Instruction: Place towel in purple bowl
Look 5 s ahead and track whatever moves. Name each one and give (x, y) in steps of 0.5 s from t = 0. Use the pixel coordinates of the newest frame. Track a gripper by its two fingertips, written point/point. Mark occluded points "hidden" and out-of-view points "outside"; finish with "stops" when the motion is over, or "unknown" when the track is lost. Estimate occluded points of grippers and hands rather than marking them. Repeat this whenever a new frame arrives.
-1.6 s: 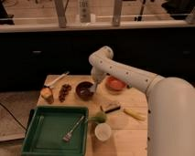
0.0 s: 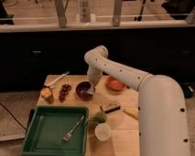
robot's right gripper: (94, 86)/(93, 86) (94, 87)/(93, 87) (94, 87)/(93, 87) (94, 87)/(92, 87) (94, 87)/(92, 87) (94, 87)/(91, 87) stops

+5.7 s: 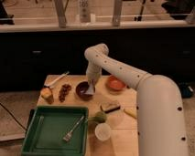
light blue towel: (90, 88) (88, 88) (86, 88) (85, 87) (85, 87) (86, 89) stops
robot's right gripper: (94, 87)/(90, 87) (91, 87)/(90, 87) (88, 86)/(87, 86) (90, 86)/(82, 86) (94, 86)/(76, 85) stops

